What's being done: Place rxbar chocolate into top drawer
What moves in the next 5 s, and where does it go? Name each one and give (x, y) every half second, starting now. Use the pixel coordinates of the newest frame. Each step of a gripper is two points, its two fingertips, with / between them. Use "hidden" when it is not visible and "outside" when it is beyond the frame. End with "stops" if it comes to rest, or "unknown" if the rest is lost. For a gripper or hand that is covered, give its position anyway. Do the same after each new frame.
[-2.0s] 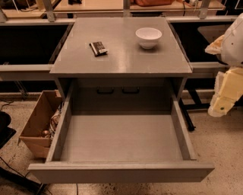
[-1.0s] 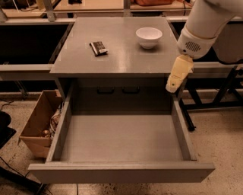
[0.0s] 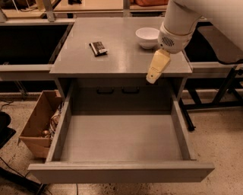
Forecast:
robot gripper: (150, 81)/(159, 45) (139, 64)/(154, 33) (127, 52)/(147, 28) (117, 43)/(141, 24) (112, 42)/(136, 23) (105, 42)/(128, 24) (97, 42)/(119, 26) (92, 43)/(112, 28) (91, 46)/(110, 31) (93, 47)/(109, 35) (96, 47)/(107, 38)

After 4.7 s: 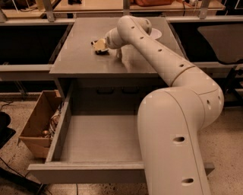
black rxbar chocolate bar: (100, 47) (101, 46) (103, 44) (104, 44) (105, 43) (116, 34) (127, 28) (143, 41) (159, 62) (158, 82) (157, 90)
robot gripper: (94, 47)/(109, 37) (97, 47)/(107, 39) (102, 47)/(104, 41) (103, 47)/(105, 42) (103, 46)/(105, 41) (114, 37)/(115, 32) (126, 30)/(126, 25) (142, 43)/(142, 38) (159, 64)/(161, 59) (157, 87)/(159, 82) (157, 96)/(159, 91)

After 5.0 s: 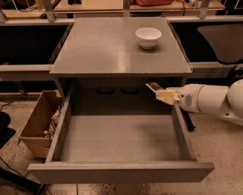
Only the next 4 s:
black rxbar chocolate bar: (157, 90) (146, 97) (130, 113) (125, 123) (123, 127) (123, 132) (125, 139) stops
robot gripper: (157, 96)/(159, 91) (146, 102)/(148, 97) (132, 117)/(134, 112) (127, 126)/(130, 120) (125, 130)/(128, 123) (124, 135)/(130, 120) (125, 142)/(136, 113) (125, 143)/(131, 108) (137, 150)/(132, 104)

